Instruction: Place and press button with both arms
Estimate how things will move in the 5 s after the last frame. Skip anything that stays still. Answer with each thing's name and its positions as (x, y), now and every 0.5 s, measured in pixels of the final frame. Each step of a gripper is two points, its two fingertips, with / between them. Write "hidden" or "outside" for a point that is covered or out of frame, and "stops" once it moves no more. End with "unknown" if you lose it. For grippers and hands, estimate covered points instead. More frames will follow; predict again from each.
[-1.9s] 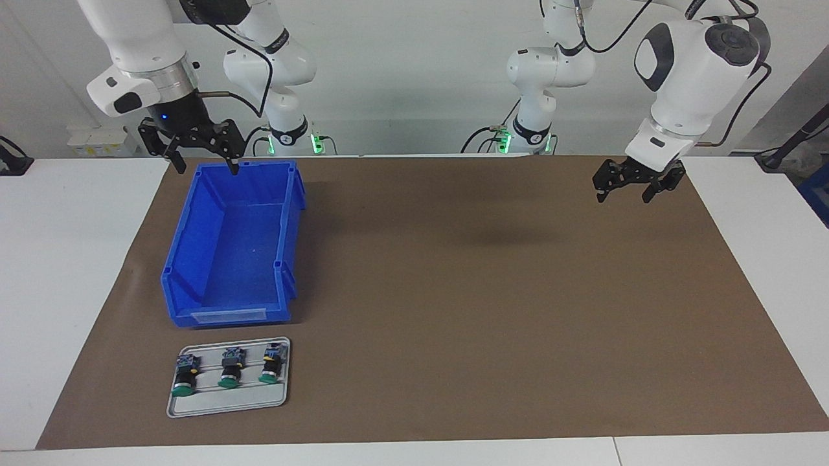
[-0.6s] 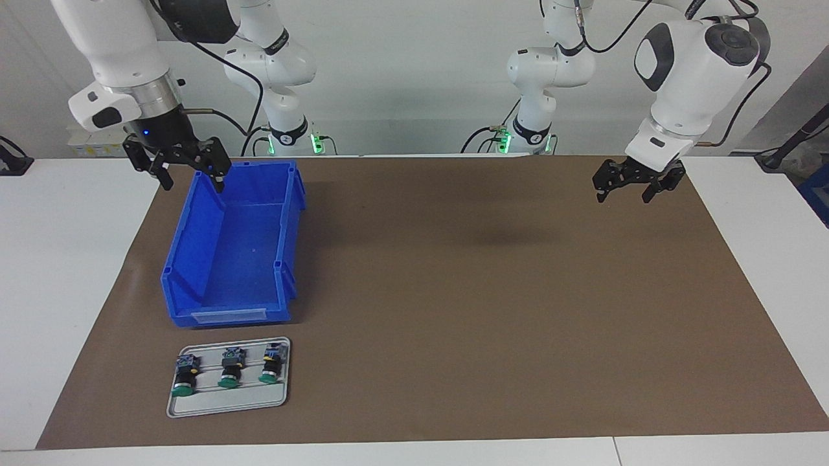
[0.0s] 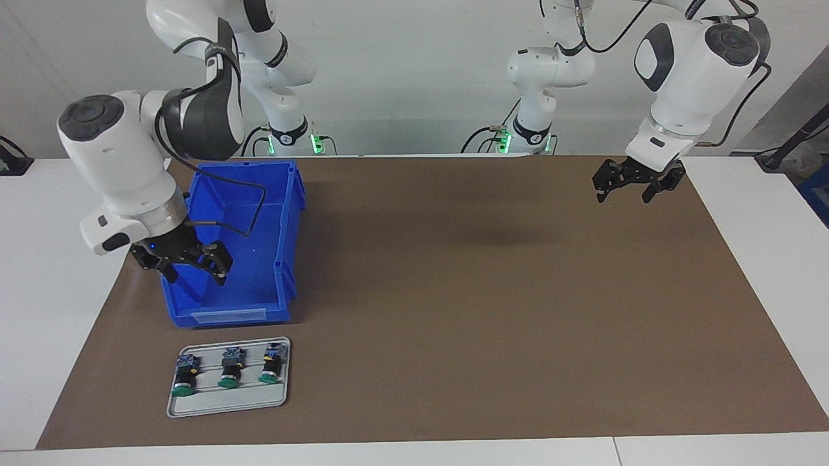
green-capped push button: (231, 368) (231, 368) (231, 368) (230, 368) (230, 368) (229, 366) (229, 343) (228, 321) (289, 295) (360, 281) (425, 270)
robot's right gripper: (175, 275)/(220, 278) (183, 332)/(225, 335) (194, 358)/(233, 358) (207, 366)/(241, 365) (214, 364)/(245, 363) (223, 364)/(241, 363) (211, 358)/(230, 358) (216, 317)/(233, 322) (293, 285)/(304, 297) (386, 257)/(391, 271) (442, 256)/(445, 269)

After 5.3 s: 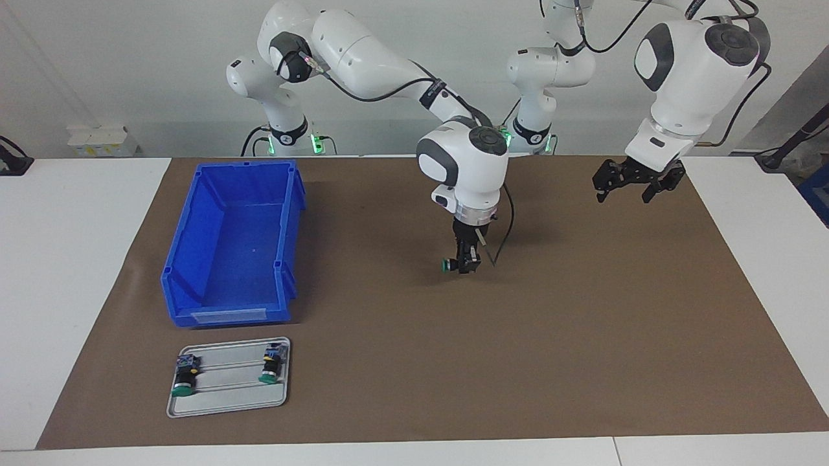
robot's left gripper: (603, 198)/(645, 198) (596, 200)/(639, 201) (597, 202)/(642, 216) (563, 200)/(594, 227) (548, 187)/(562, 218) (538, 174)/(549, 206) (498, 184)/(508, 211) (461, 215)/(470, 242) (450, 241)/(458, 268) (439, 249)/(446, 275) (441, 250)/(448, 274)
robot's right gripper: (460, 260)/(463, 272) (465, 258)/(468, 270) (454, 254)/(458, 266) (452, 251)/(457, 263) (440, 241)/(447, 261) (389, 217)/(402, 238) (328, 198)/(353, 216) (254, 190)/(291, 202) (192, 186)/(234, 195) (176, 183)/(223, 188) (179, 179)/(226, 184)

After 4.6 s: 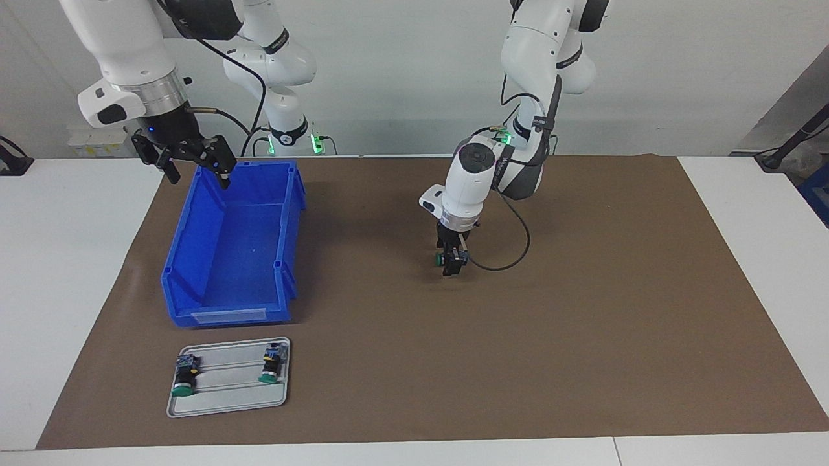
green-capped push button: (451, 259) (451, 259) (451, 259) (451, 261) (450, 265) (450, 270) (464, 265) (481, 258) (511, 254) (535, 250) (530, 249)
robot's left gripper: (440, 248)/(446, 274) (441, 250)/(447, 274) (439, 254)/(444, 274) (439, 263)/(441, 272) (438, 265)/(441, 275) (436, 273)/(441, 282) (444, 265)/(450, 276) (469, 256)/(476, 268) (496, 251)/(502, 264) (519, 249)/(524, 263) (515, 247)/(520, 260)

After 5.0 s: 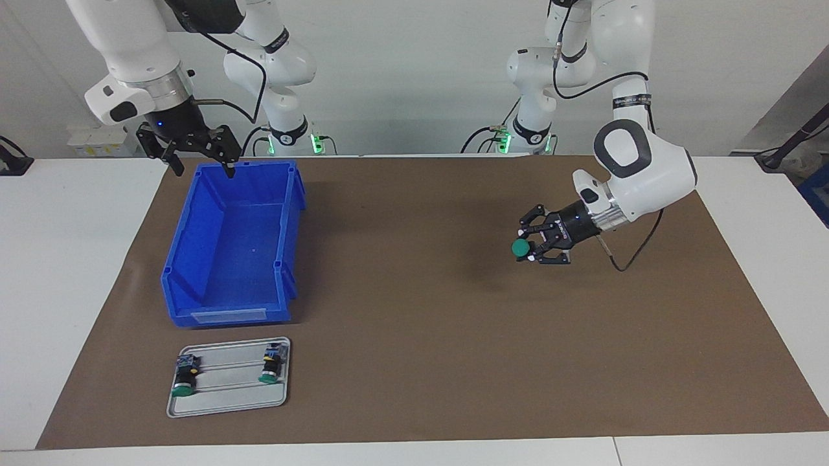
green-capped push button: (530, 249) (513, 251) (497, 257) (481, 264) (470, 269) (468, 275) (476, 290) (479, 313) (485, 328) (486, 341) (475, 332)
robot's left gripper: (514, 247)/(520, 260) (497, 251)/(504, 263) (474, 258)/(483, 270) (463, 270)/(473, 280) (458, 272)/(468, 282) (455, 277)/(464, 288) (467, 295)/(478, 305) (467, 319)/(477, 329) (477, 336)/(489, 346) (475, 345)/(486, 355) (462, 341)/(473, 353)

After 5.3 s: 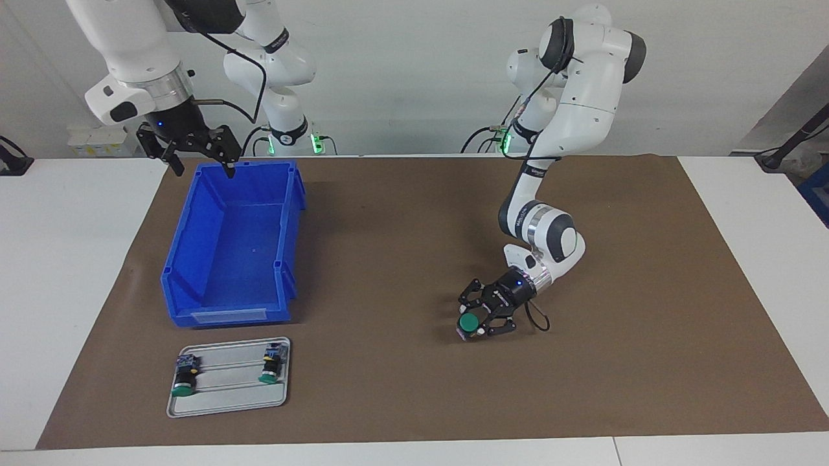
green-capped push button: (469, 326) (458, 292) (453, 276) stops
robot's left gripper: (459, 325)/(468, 336) (448, 290)/(456, 300) (444, 274)/(450, 284) (441, 270)/(448, 281) (440, 264)/(451, 283) (436, 257)/(453, 285) (433, 256)/(450, 284) (432, 255)/(448, 282) (431, 252)/(446, 279) (435, 256)/(451, 282) (437, 259)/(455, 284)

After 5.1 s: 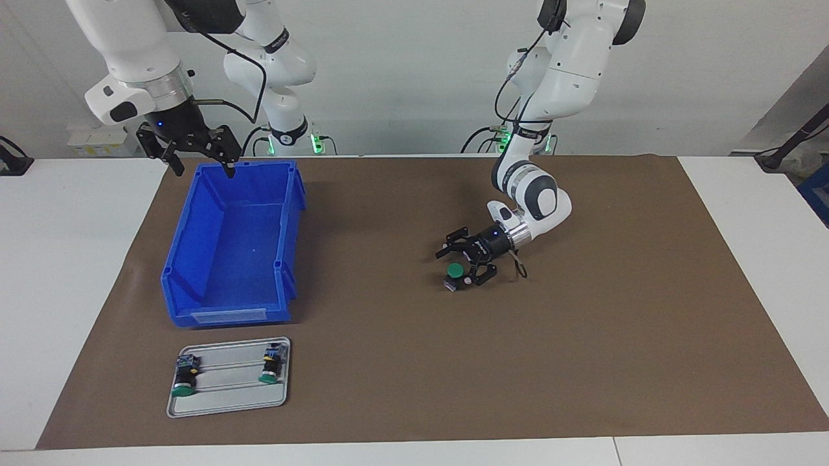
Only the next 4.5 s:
robot's left gripper: (438, 259)/(455, 285) (441, 262)/(459, 287) (440, 262)/(459, 287) (437, 260)/(455, 285) (438, 263)/(458, 286) (439, 261)/(461, 285) (445, 247)/(477, 275) (485, 244)/(518, 277) (547, 241)/(561, 276) (609, 219)/(604, 256)

